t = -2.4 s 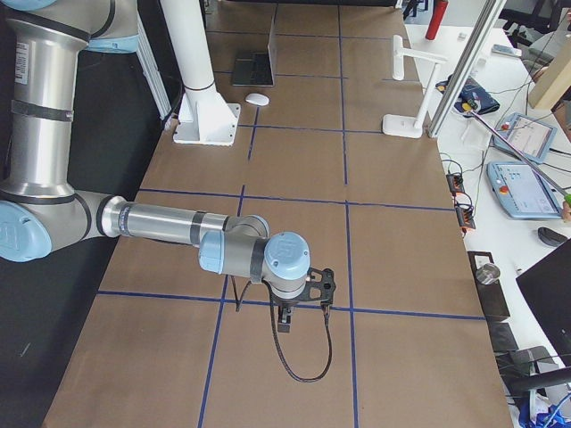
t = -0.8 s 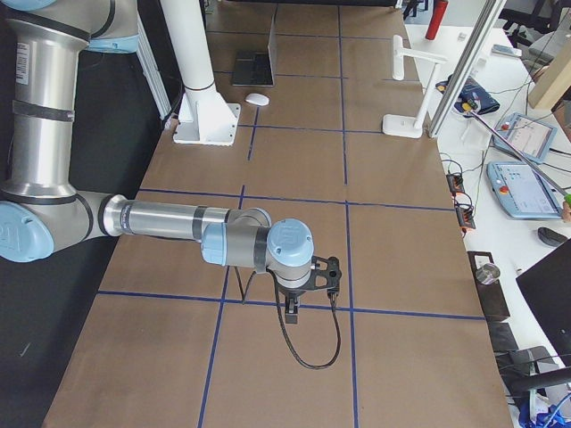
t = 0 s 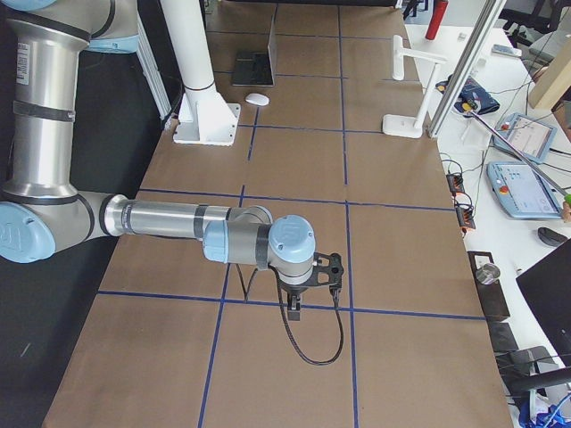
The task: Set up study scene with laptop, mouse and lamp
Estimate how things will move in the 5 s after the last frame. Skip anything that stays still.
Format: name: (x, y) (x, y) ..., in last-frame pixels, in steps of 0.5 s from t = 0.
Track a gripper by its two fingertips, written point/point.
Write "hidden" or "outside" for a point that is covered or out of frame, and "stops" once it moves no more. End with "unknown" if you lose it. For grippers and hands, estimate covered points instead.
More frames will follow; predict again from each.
robot's left gripper: outside outside outside outside/(292, 5) (271, 15)/(288, 20) (268, 19)/(285, 23) (265, 22)/(281, 26) (259, 26)/(276, 31) (256, 29)/(272, 35) (265, 33)/(268, 34) (279, 23)/(280, 23)
robot's right gripper: (297, 278)/(296, 311) (296, 278)/(294, 312) (296, 277)/(294, 310) (296, 275)/(293, 309) (297, 275)/(294, 308) (298, 273)/(296, 306) (298, 272)/(296, 306) (297, 273)/(296, 306) (298, 272)/(296, 306) (299, 269)/(298, 302) (300, 265)/(300, 298)

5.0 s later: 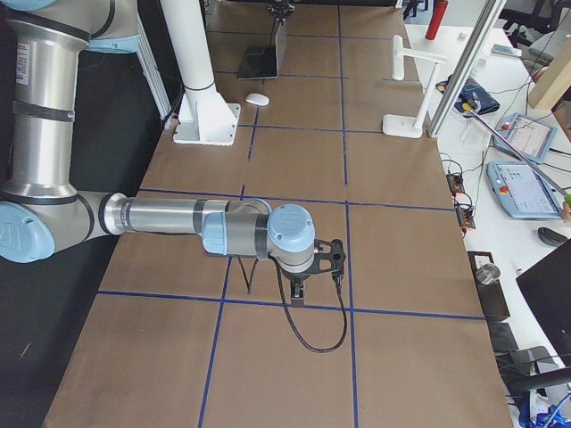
open grey laptop: (265, 57) (289, 62) (304, 67) (317, 77) (330, 87) (328, 103) (328, 113) (329, 118) stops
robot's left gripper: (281, 22)/(282, 22) (302, 20)/(303, 20) (321, 23)/(322, 23) (338, 31)/(339, 31) (348, 42)/(350, 41) (347, 62)/(348, 61) (347, 79)/(349, 78) (350, 84)/(351, 84) (350, 85)/(353, 84) (344, 82)/(364, 78) (339, 65)/(360, 63)

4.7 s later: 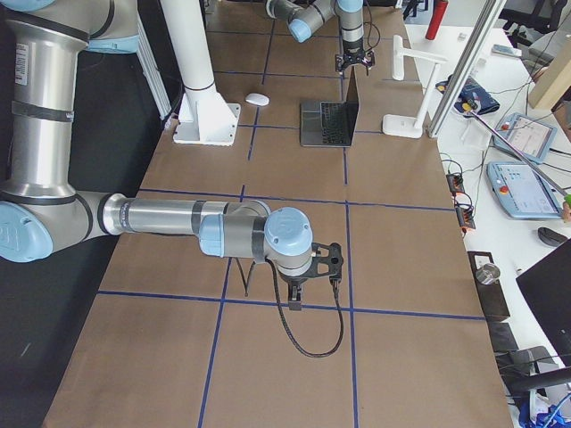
black mouse pad: hidden hidden hidden (234, 239) (234, 239) (234, 239) (234, 239) (234, 239) (233, 238) (233, 237) (246, 215)
robot's left gripper: (344, 77)/(365, 73) (333, 56)/(353, 56) (317, 38)/(330, 43) (302, 23)/(310, 31) (295, 15)/(301, 24) (289, 16)/(294, 24) stops
robot's right gripper: (299, 267)/(298, 301) (304, 257)/(301, 290) (313, 224)/(307, 255) (315, 201)/(310, 226) (292, 202)/(286, 225) (260, 218)/(253, 242) (243, 234)/(238, 257) (237, 243)/(232, 267) (236, 246)/(233, 262) (234, 252)/(234, 252) (241, 238)/(241, 238)

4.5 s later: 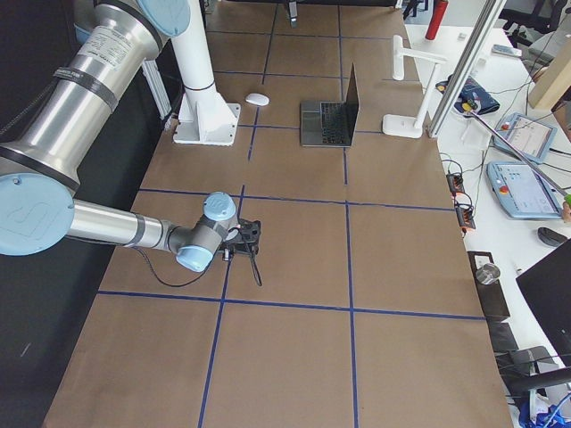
black mouse pad: (233, 237) (247, 213) (262, 190) (291, 169) (314, 156) (321, 159) (327, 162) stops
robot's left gripper: (288, 17)/(293, 26) (288, 18)/(293, 26) (289, 18)/(293, 27) (289, 19)/(293, 27) (289, 18)/(293, 27) (289, 18)/(293, 27) (289, 19)/(293, 27) (285, 31)/(287, 40) (268, 53)/(268, 63) (262, 78)/(259, 88) (258, 86)/(255, 96)
robot's right gripper: (234, 251)/(234, 252) (243, 234)/(243, 235) (271, 196)/(271, 197) (300, 162)/(300, 162) (317, 164)/(317, 164) (328, 170)/(328, 170) (330, 163)/(331, 172) (338, 153)/(339, 173) (345, 154)/(346, 175) (343, 156)/(347, 175) (335, 161)/(339, 181)

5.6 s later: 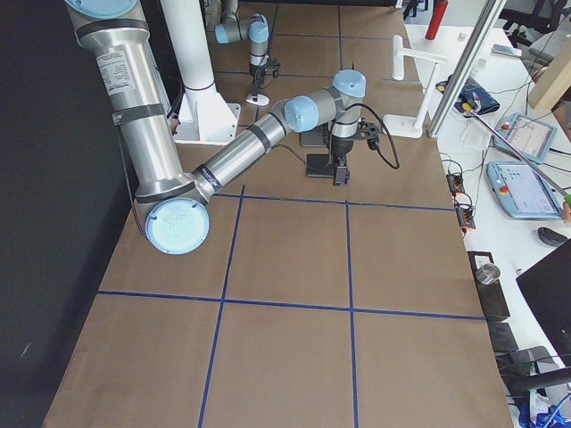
white computer mouse: (257, 99) (257, 99) (257, 99) (257, 99) (262, 101) (277, 108) (292, 115) (308, 124) (324, 140) (330, 148) (332, 151)
robot's left gripper: (258, 89)/(255, 99) (258, 91)/(255, 102) (258, 93)/(254, 104) (258, 95)/(255, 104) (259, 95)/(257, 102) (267, 85)/(266, 92) (288, 97)/(286, 104) (308, 121)/(308, 129) (323, 138)/(324, 146) (329, 147)/(329, 155) (330, 148)/(330, 156)
robot's right gripper: (333, 165)/(336, 185) (333, 166)/(336, 186) (333, 166)/(336, 186) (333, 166)/(337, 186) (334, 166)/(337, 186) (335, 165)/(338, 185) (331, 174)/(335, 195) (316, 216)/(323, 242) (302, 235)/(309, 264) stops

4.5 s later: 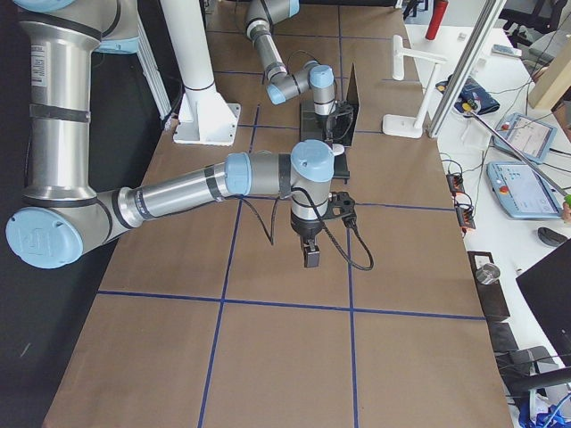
white computer mouse: (331, 149) (332, 151) (330, 157) stops
robot's left gripper: (329, 147)/(329, 155) (330, 148)/(331, 156) (329, 145)/(331, 157) (332, 135)/(335, 146) (322, 108)/(325, 118) (307, 74)/(307, 83) (311, 44)/(309, 53) (319, 10)/(316, 18) outside outside outside
robot's right gripper: (302, 236)/(309, 265) (302, 234)/(309, 263) (303, 234)/(309, 263) (304, 234)/(311, 263) (303, 236)/(310, 266) (302, 240)/(309, 270) (302, 249)/(307, 279) (294, 258)/(296, 289) (278, 273)/(276, 306) (273, 274)/(272, 307) (274, 276)/(273, 309)

